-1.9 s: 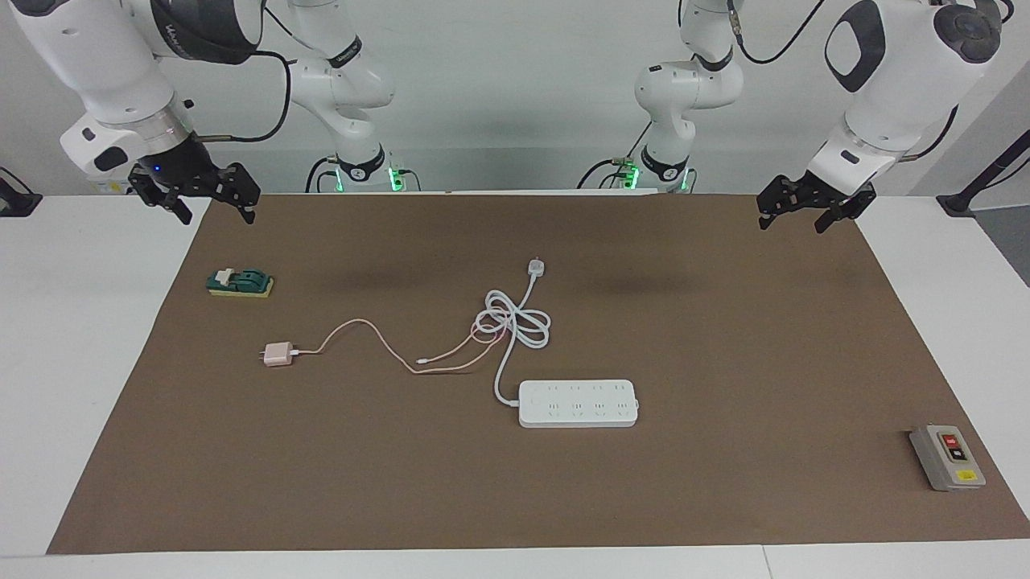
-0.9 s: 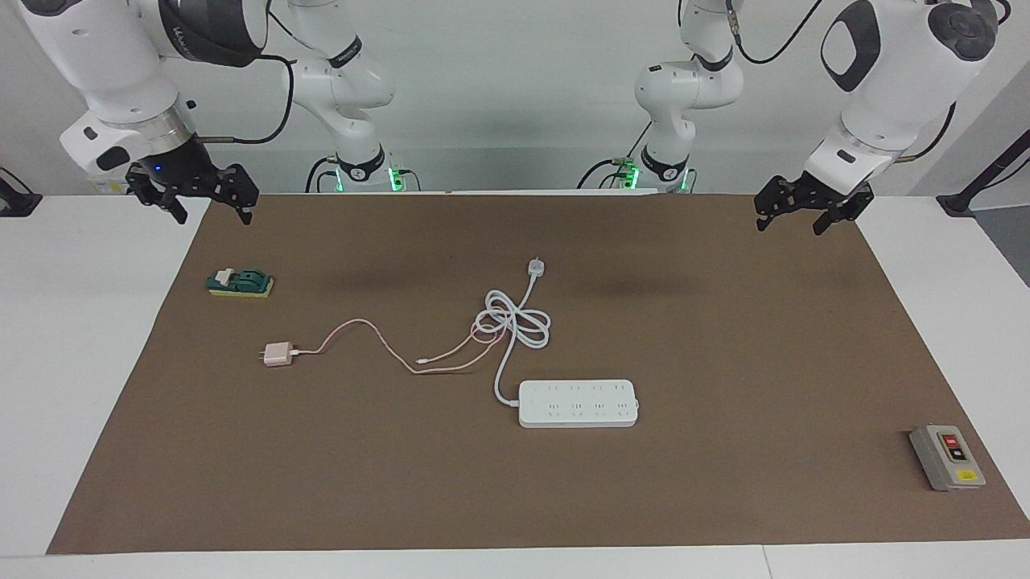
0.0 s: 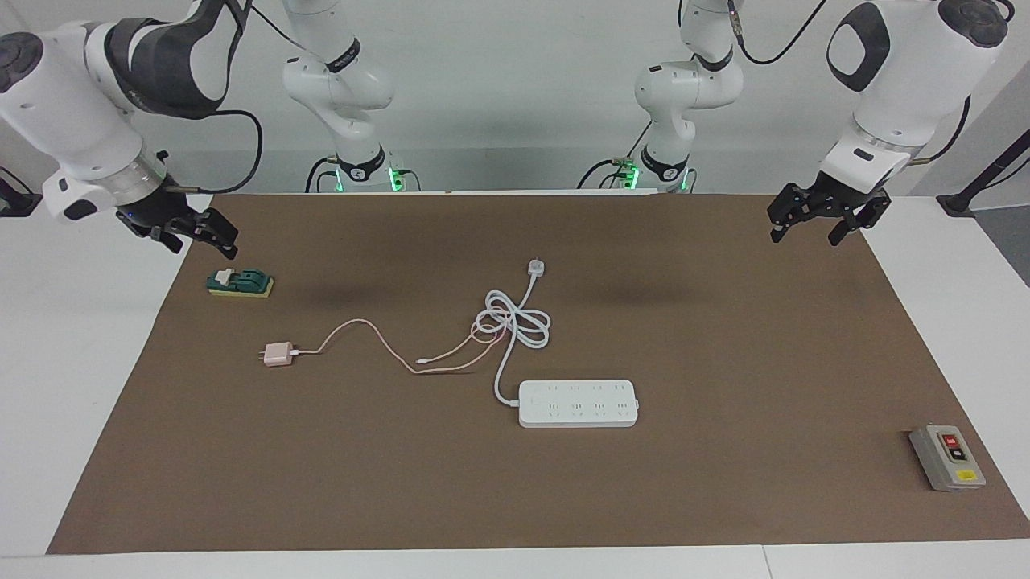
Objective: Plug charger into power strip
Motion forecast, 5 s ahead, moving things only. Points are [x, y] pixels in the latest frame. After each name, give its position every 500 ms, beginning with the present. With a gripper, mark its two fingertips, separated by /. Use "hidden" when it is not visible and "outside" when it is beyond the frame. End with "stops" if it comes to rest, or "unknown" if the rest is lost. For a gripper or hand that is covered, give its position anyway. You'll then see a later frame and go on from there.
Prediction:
robot's right gripper: [181, 249]/[231, 255] [203, 274]/[229, 295] [234, 288]/[247, 315] [265, 317]/[270, 347] [283, 322]/[283, 357] [296, 317]/[296, 354] [280, 327]/[278, 364] [286, 335]/[287, 370] [282, 337]/[284, 372] [280, 338]/[281, 369] [281, 341]/[282, 359]

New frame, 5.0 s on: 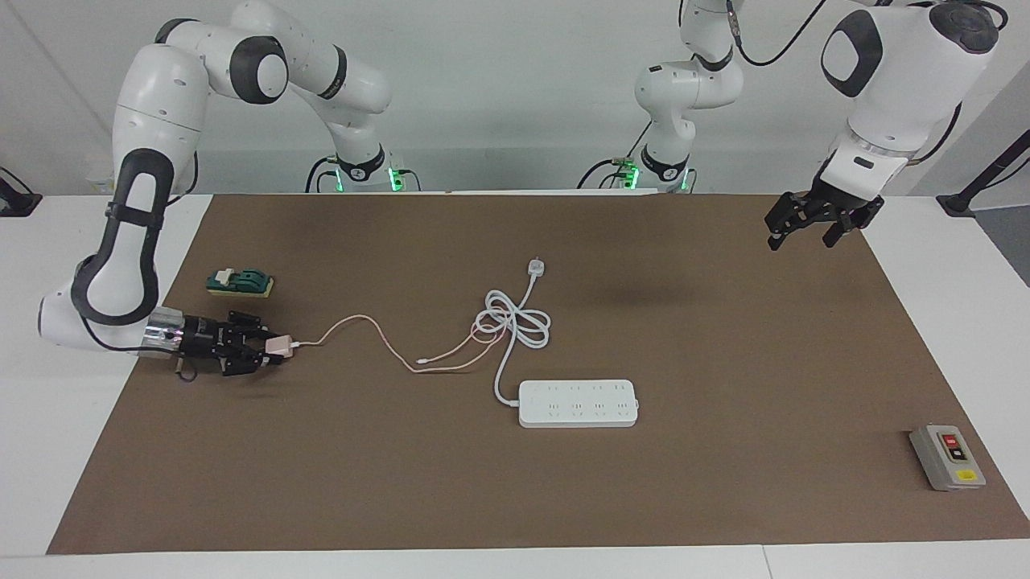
pink charger with cable: [278, 346] [312, 354] [391, 331] [504, 307] [576, 289] [599, 287] [599, 292] stops
robot's left gripper: [776, 245]/[827, 242] [776, 245]/[827, 242] [776, 245]/[827, 242] [779, 245]/[829, 242] [753, 231]/[800, 232] [736, 247]/[760, 261] [712, 281]/[726, 307] [671, 290]/[676, 319] [644, 298]/[645, 320] [623, 301]/[624, 322] [610, 308]/[611, 326]
robot's right gripper: [281, 341]/[282, 359] [310, 353]/[311, 374] [380, 322]/[383, 347] [506, 298]/[512, 323] [584, 274]/[592, 297] [599, 278]/[607, 300] [593, 285]/[600, 308] stops

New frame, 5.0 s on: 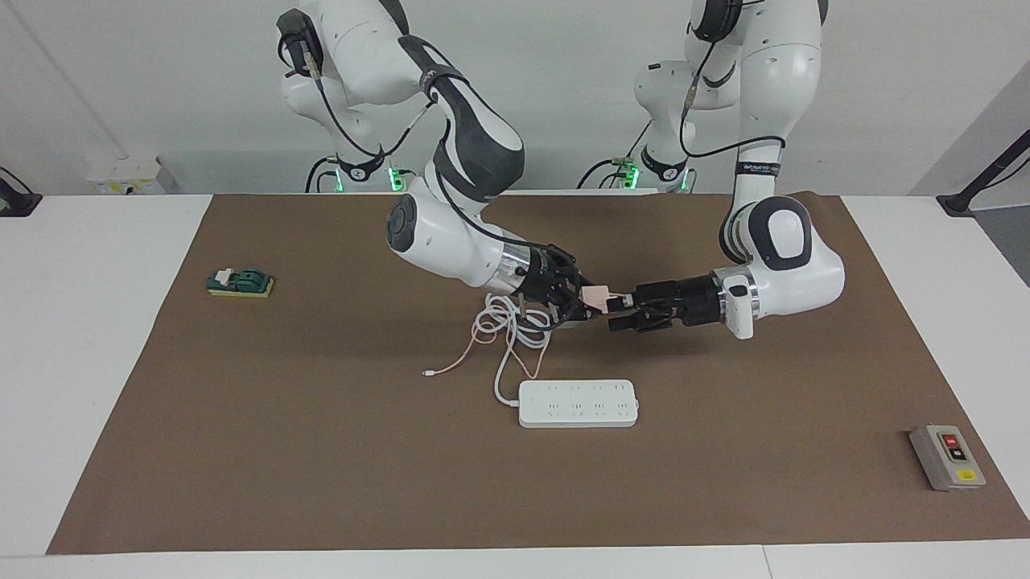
pink charger with cable: [595, 299] [595, 299] [595, 299] [595, 299] [595, 299] [595, 298] [600, 298] [649, 300] [694, 320] [678, 341] [669, 351]
robot's left gripper: [611, 307]/[612, 326] [609, 294]/[604, 317] [606, 285]/[600, 313] [603, 284]/[597, 311] [597, 290]/[594, 307] [596, 296]/[595, 305] [598, 296]/[596, 304] [645, 293]/[646, 302] [698, 321]/[706, 329] [671, 342]/[683, 352] [664, 348]/[673, 361]
robot's right gripper: [591, 289]/[596, 314] [591, 289]/[597, 314] [591, 290]/[596, 314] [591, 290]/[596, 314] [591, 289]/[596, 314] [592, 288]/[598, 312] [589, 283]/[597, 318] [569, 289]/[575, 336] [475, 313]/[468, 365] [415, 316]/[432, 350] [335, 324]/[378, 335]

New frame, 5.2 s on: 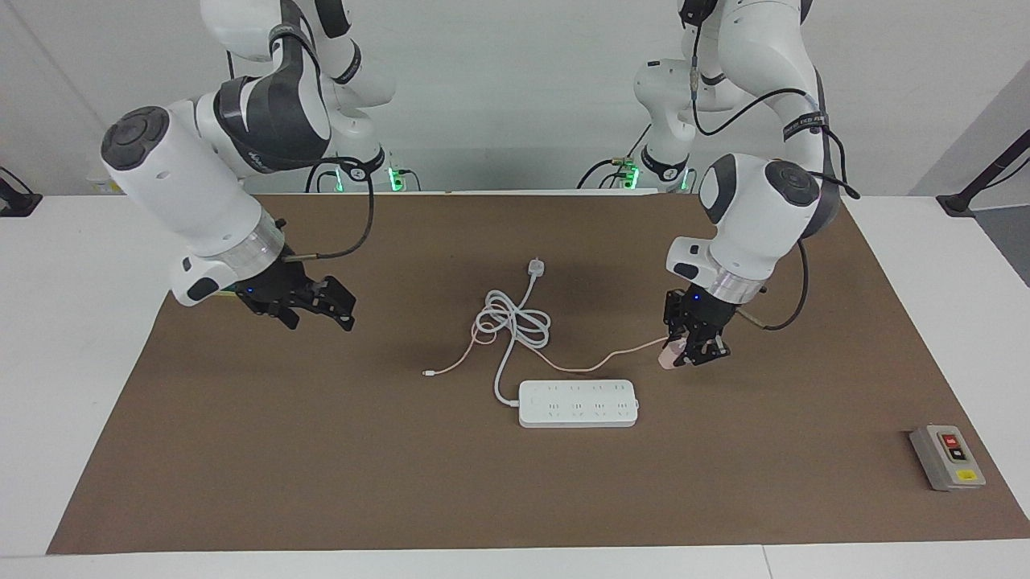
pink charger with cable: [673, 354] [664, 364] [635, 376] [619, 375] stops
robot's left gripper: [670, 351]/[679, 363] [663, 361]/[671, 373] [636, 374]/[642, 387] [619, 372]/[623, 385] stops
robot's right gripper: [298, 324]/[349, 325] [235, 273]/[296, 265] [227, 214]/[285, 210] stops

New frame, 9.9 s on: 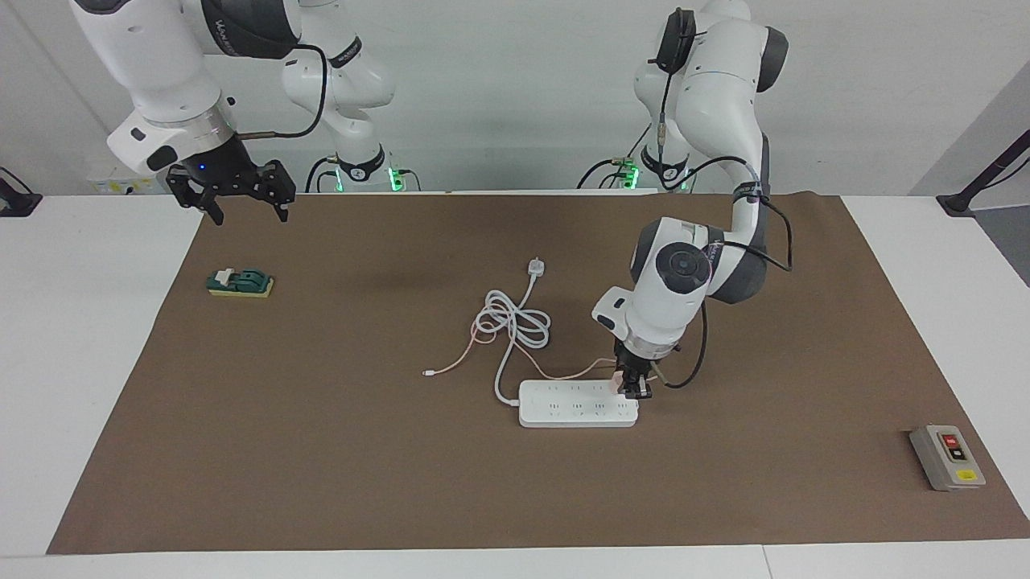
robot's left gripper: [620, 378]/[624, 391] [620, 379]/[623, 392] [620, 379]/[622, 392] [623, 379]/[628, 398] [635, 371]/[650, 413] [674, 333]/[701, 375] [726, 261]/[774, 297] [796, 249]/[856, 264] [795, 255]/[850, 256] [780, 231]/[835, 232] [778, 209]/[832, 208]

